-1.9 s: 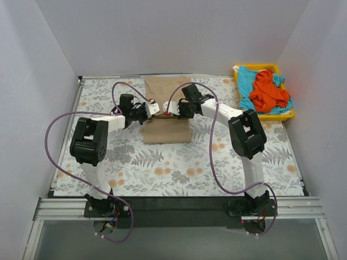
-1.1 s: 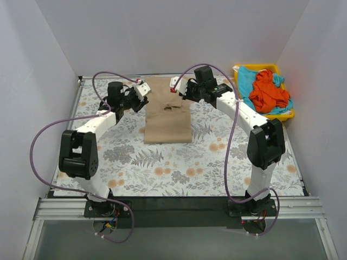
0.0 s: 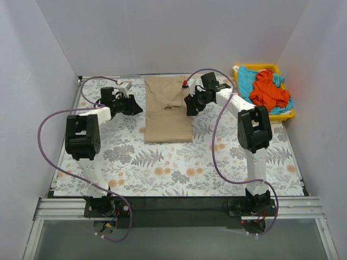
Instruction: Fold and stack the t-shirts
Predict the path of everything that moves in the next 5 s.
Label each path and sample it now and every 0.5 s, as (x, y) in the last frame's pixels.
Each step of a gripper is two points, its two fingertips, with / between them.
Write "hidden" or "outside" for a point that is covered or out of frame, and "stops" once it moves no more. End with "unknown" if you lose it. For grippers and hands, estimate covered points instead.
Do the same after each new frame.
tan t-shirt: (168, 110) (168, 110) (168, 110) (168, 111) (165, 122) (164, 135) (166, 141) (165, 138) (163, 135) stops
robot's left gripper: (139, 109)/(143, 110) (148, 135)/(152, 144) (150, 137)/(151, 146) (150, 141)/(150, 143) (148, 151)/(148, 153) (143, 155)/(144, 157) (144, 139)/(145, 141) (140, 124)/(141, 126) (140, 120)/(141, 121) (138, 113)/(141, 116) (146, 118)/(149, 118)
robot's right gripper: (187, 114)/(192, 109) (191, 145)/(192, 136) (191, 145)/(191, 136) (189, 140)/(189, 139) (190, 149)/(190, 148) (190, 150)/(190, 148) (189, 130)/(189, 129) (185, 117)/(185, 116) (180, 109)/(180, 108) (179, 112)/(180, 102) (174, 109)/(179, 101)

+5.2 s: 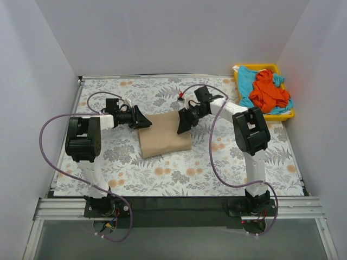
tan t-shirt: (165, 134) (165, 129) (164, 129) (165, 130) (166, 130) (164, 129) (145, 124) (129, 115) (126, 112) (125, 111) (120, 104)
robot's left gripper: (149, 125)/(152, 123) (149, 116)/(151, 114) (159, 147)/(160, 144) (144, 144)/(145, 141) (160, 117)/(174, 118) (164, 139)/(177, 139) (132, 130)/(143, 130) (119, 120)/(128, 118) (116, 107)/(131, 108) (119, 117)/(130, 123) (111, 109)/(123, 109)
robot's right gripper: (178, 133)/(182, 129) (180, 124)/(184, 122) (176, 137)/(179, 136) (180, 142)/(183, 141) (199, 116)/(208, 109) (214, 123)/(227, 117) (216, 129)/(229, 123) (217, 131)/(230, 124) stops

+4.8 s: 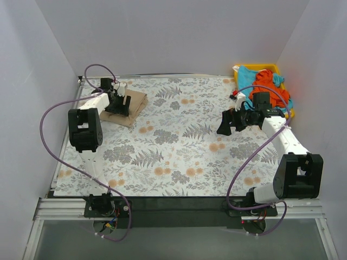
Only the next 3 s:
tan t-shirt: (124, 107) (111, 97) (103, 91) (101, 92) (98, 94) (95, 94) (92, 95)
robot's left gripper: (115, 113)/(127, 115) (101, 100)/(112, 99) (95, 99)/(107, 97) (93, 102)/(104, 101) (92, 99)/(107, 97) (101, 76)/(120, 78) (123, 129)/(140, 132)
robot's right gripper: (217, 131)/(230, 125) (217, 133)/(229, 127) (217, 132)/(229, 127) (217, 132)/(229, 127) (217, 127)/(230, 121) (221, 122)/(235, 114) (222, 143)/(236, 136)

